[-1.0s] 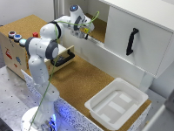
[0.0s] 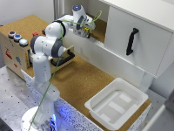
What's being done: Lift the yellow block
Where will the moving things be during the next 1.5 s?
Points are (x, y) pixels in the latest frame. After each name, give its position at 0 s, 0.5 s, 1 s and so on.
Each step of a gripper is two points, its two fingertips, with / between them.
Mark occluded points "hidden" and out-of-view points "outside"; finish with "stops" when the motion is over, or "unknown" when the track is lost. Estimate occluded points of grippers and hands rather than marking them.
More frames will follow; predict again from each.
gripper: (91, 29)/(83, 26) (90, 29)/(84, 26) (89, 28)/(86, 27) (89, 25)/(86, 24)

